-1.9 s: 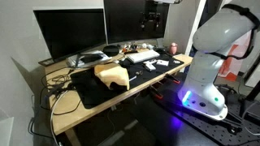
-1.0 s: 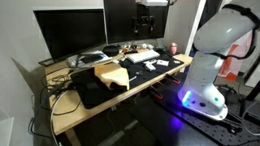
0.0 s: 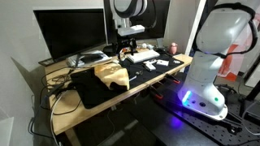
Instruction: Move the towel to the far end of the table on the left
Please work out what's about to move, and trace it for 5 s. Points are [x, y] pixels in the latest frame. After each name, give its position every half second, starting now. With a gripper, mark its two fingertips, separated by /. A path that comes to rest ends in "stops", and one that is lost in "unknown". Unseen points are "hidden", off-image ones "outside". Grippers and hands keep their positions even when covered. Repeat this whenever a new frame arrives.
yellow towel: [113, 75] [113, 75] [113, 75] [113, 75] [113, 76] [113, 76] [112, 75] [110, 73] [95, 68] [96, 54] [91, 56]
gripper: [132, 55]/[120, 59] [125, 61]/[114, 66] [122, 65]/[111, 71] [120, 67]/[109, 73] [119, 70]/[109, 76] [115, 73]/[110, 75] [110, 73]/[110, 73] [105, 66]/[105, 66] [100, 52]/[100, 52] [92, 37]/[92, 37] [92, 36]/[91, 36]

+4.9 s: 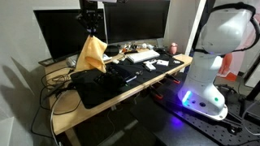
yellow towel: [91, 56] [89, 57] [77, 58] [68, 59] [60, 58] [58, 60] [58, 64] [59, 69] [60, 70] stops
gripper: [92, 36]/[91, 36] [90, 38]/[89, 38] [75, 40]/[75, 40] [64, 41]/[64, 41] [54, 41]/[54, 41] [49, 40]/[48, 40] [52, 49]/[52, 49] [57, 55]/[57, 55] [62, 58]/[62, 58] [65, 60]/[65, 60] [66, 61]/[66, 61]

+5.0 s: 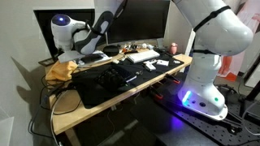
gripper: [66, 61]/[66, 61] [65, 63]/[65, 63] [63, 63]/[63, 63] [64, 64]/[63, 64] [67, 64]/[62, 66] [71, 66]/[58, 69] [70, 66]/[58, 70] [70, 70]/[67, 71] [70, 72]/[70, 72] [69, 71]/[69, 71] [64, 69]/[64, 69]

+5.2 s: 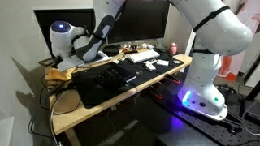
yellow towel: [60, 73] [59, 73] [59, 74] [59, 72] [58, 73] [56, 74] [52, 75] [48, 76] [50, 76] stops
gripper: [62, 69]/[62, 69] [62, 69]/[62, 69] [70, 69]/[70, 69] [74, 69]/[74, 69] [70, 69]/[70, 69] [63, 68]/[63, 68] [57, 70]/[57, 70] [53, 69]/[53, 69] [56, 67]/[56, 67] [61, 68]/[61, 68] [66, 66]/[66, 66]

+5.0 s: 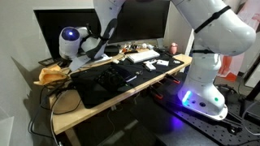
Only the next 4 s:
gripper: [66, 66]/[66, 66] [72, 66]/[72, 66] [76, 64]/[76, 64] [76, 64]/[76, 64] [80, 66]/[80, 66] [89, 62]/[89, 62] [96, 62]/[96, 62] [103, 63]/[103, 63] [107, 59]/[105, 60]

